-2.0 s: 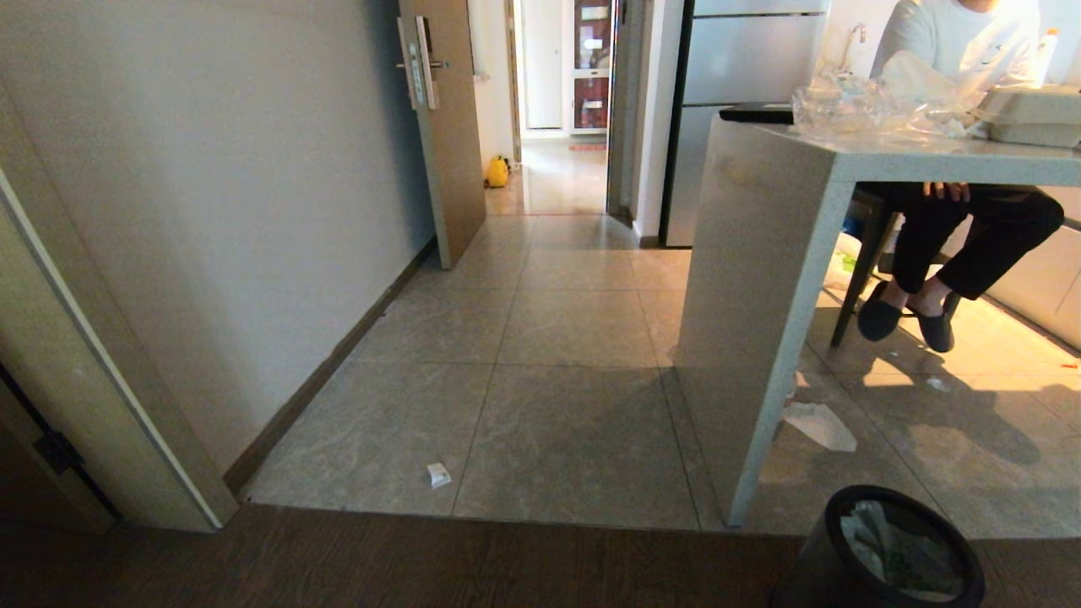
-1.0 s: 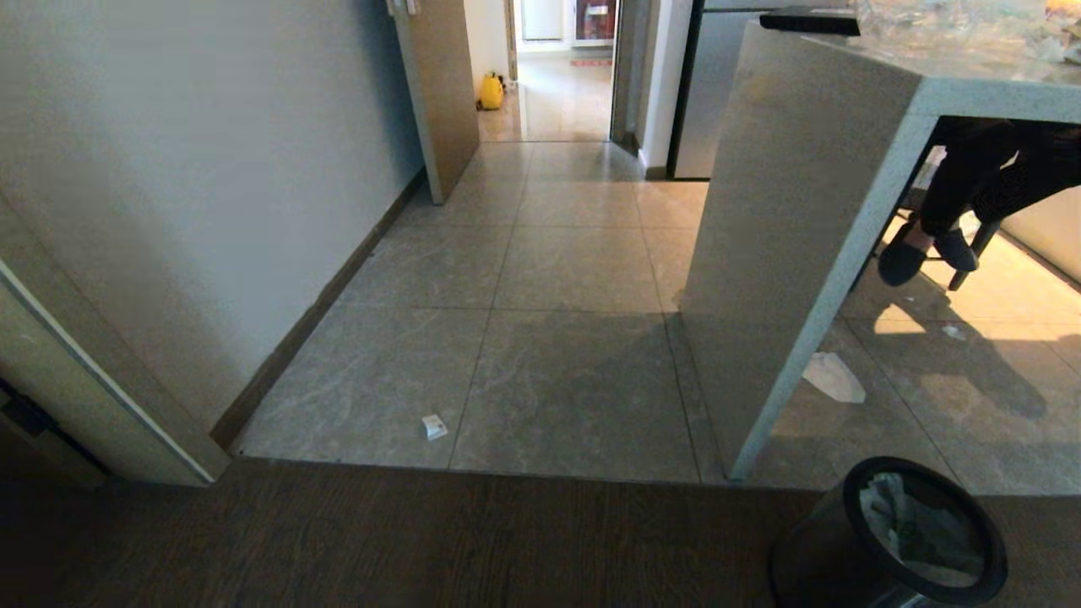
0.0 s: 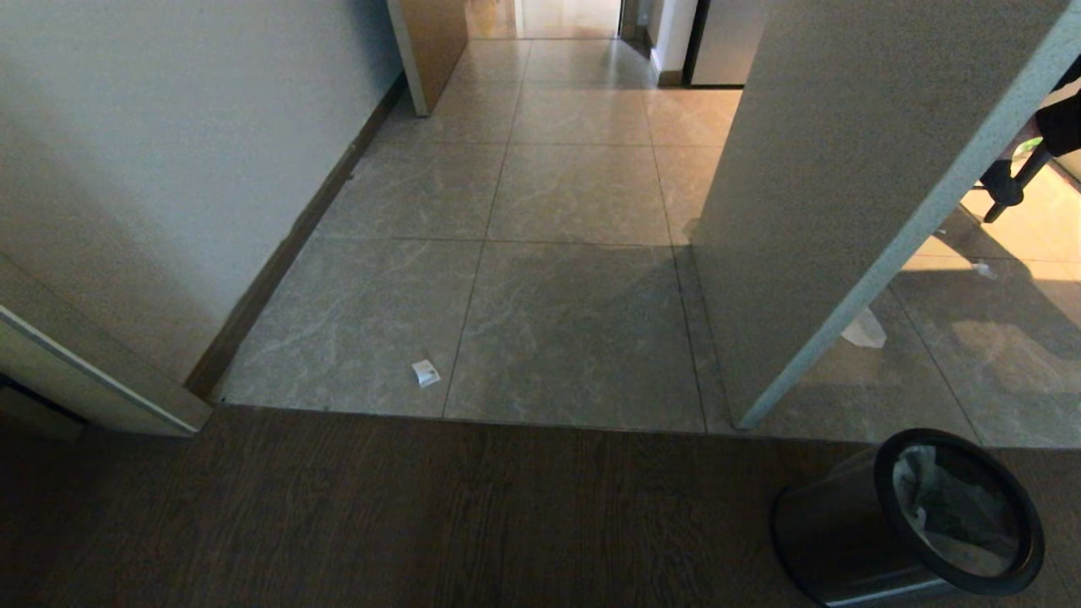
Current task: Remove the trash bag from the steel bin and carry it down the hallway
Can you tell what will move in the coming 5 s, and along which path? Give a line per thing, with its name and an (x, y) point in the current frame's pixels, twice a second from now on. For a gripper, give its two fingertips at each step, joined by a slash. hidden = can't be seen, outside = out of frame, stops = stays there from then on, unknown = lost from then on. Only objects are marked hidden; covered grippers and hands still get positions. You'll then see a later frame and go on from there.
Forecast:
steel bin sleeve with black rim: (909, 519) (918, 509) (919, 508) (919, 508) (919, 508) (919, 508) (919, 508) (918, 507) (917, 506) (916, 505) (936, 483)
white plastic trash bag: (953, 512) (969, 505) (970, 505) (970, 505) (970, 505) (970, 505) (970, 505) (969, 504) (967, 503) (966, 502) (968, 483)
robot's right gripper: outside outside outside outside outside (1033, 446)/outside (980, 453)/(1057, 490) (966, 473)/(1046, 504) (972, 478)/(1046, 500) (1002, 496)/(1027, 503) (1034, 482)/(1054, 488)

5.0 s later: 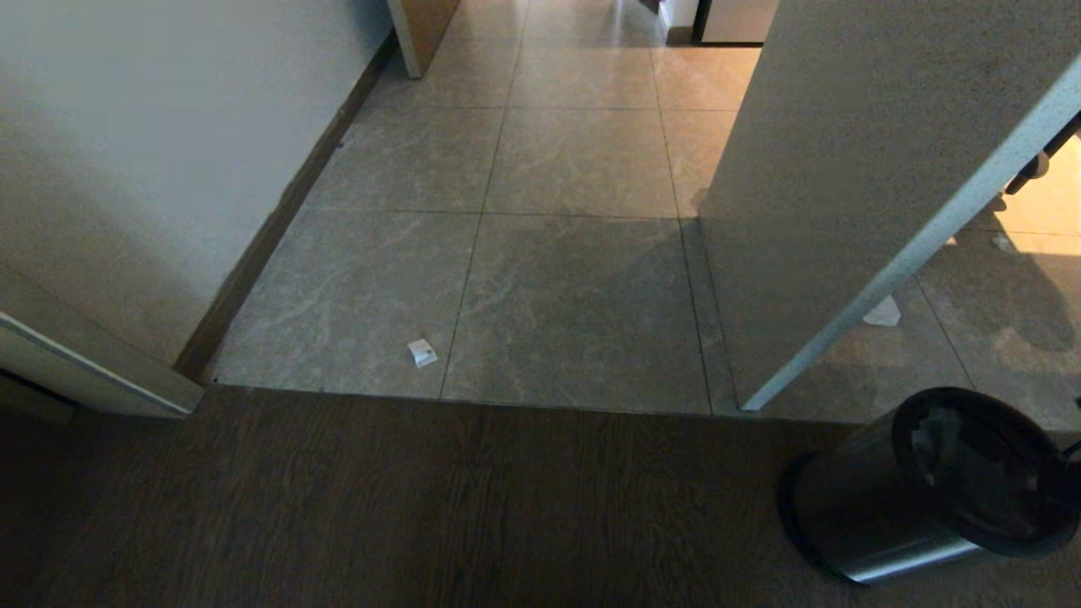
steel bin sleeve with black rim: (936, 483) (979, 466) (1017, 443) (1049, 430) (1068, 438) (1071, 455) hidden (1074, 498) (1068, 504) (1067, 490) (1066, 495)
white plastic trash bag: (968, 483) hidden hidden (954, 507) (973, 508) (978, 500) stops
robot's right gripper: (1034, 482)/(1054, 488) outside outside outside outside outside outside outside outside outside outside

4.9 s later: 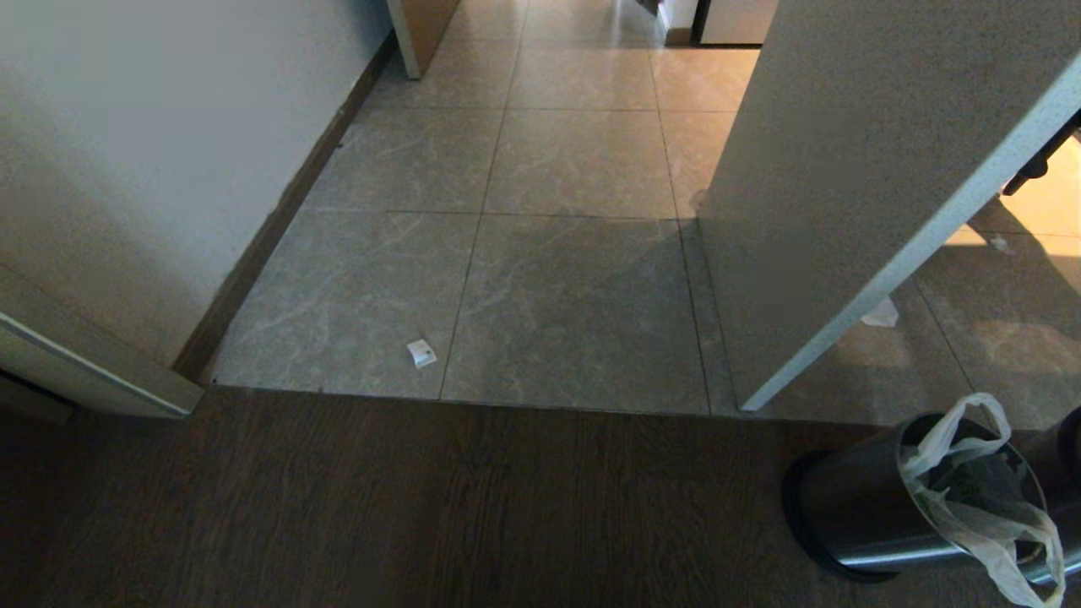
robot's right gripper: outside outside outside outside outside outside outside (1055, 579)/outside (1036, 557)/outside (1030, 539)/outside (1045, 532)/outside

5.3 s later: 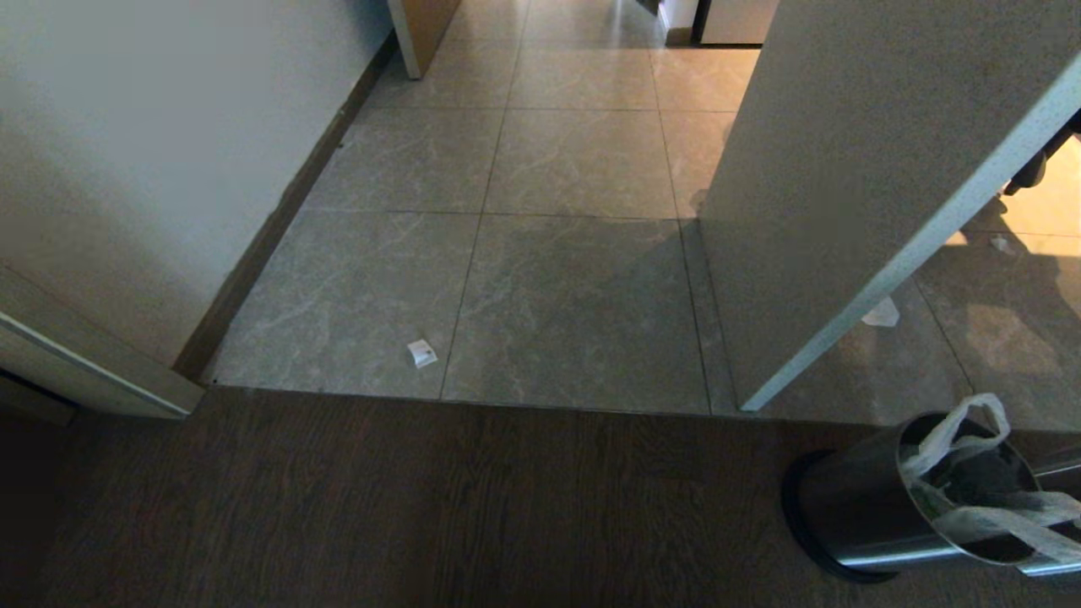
white plastic trash bag: (978, 490) (966, 478) (954, 466) (943, 456) (935, 454) (930, 453) (934, 460) (938, 467) stops
robot's right gripper: (1074, 516)/(1076, 516) (1054, 470)/(1056, 470) (998, 426)/(999, 426) (965, 399)/(971, 398) (935, 404)/(980, 397) (923, 411)/(984, 418) (898, 414)/(960, 443) (872, 397)/(934, 420) (855, 385)/(918, 404) (860, 389)/(895, 399) (879, 394)/(880, 395)

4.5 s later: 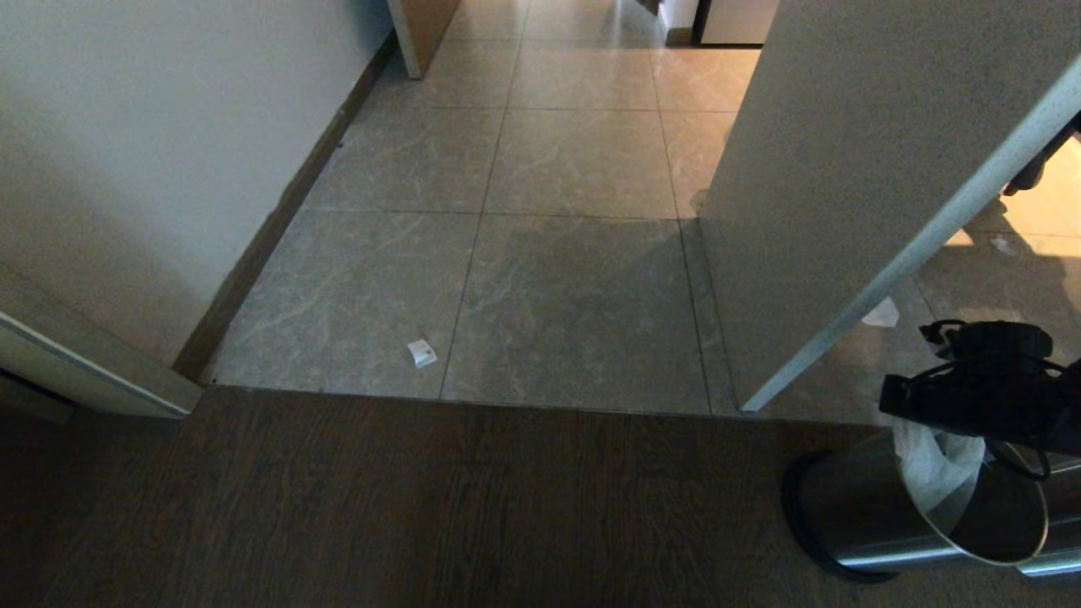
white plastic trash bag: (939, 469) (942, 471) (962, 475) (981, 488) (999, 507) (1001, 540) (1002, 548) stops
robot's right gripper: (859, 389)/(896, 399) (878, 394)/(879, 395) (912, 388)/(914, 388) (995, 379)/(998, 380) outside (1069, 584)/(1072, 583) outside outside stops

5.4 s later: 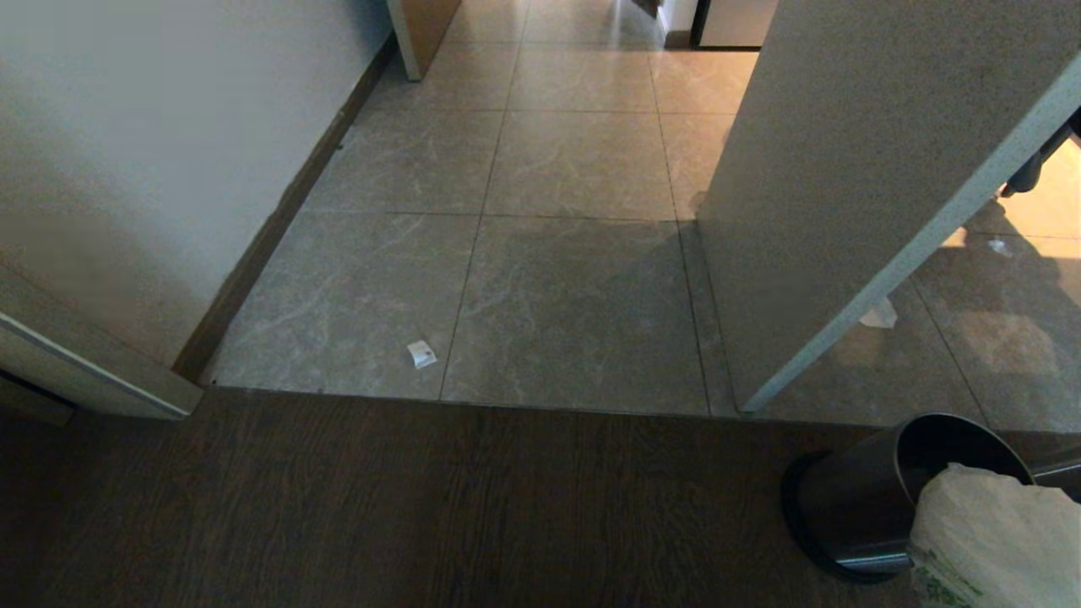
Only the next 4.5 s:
steel bin sleeve with black rim: (1067, 510) (1061, 524) (1054, 539) (1049, 548) stops
white plastic trash bag: (1003, 549) (967, 578) (937, 603) (1013, 605) hidden hidden hidden hidden hidden hidden

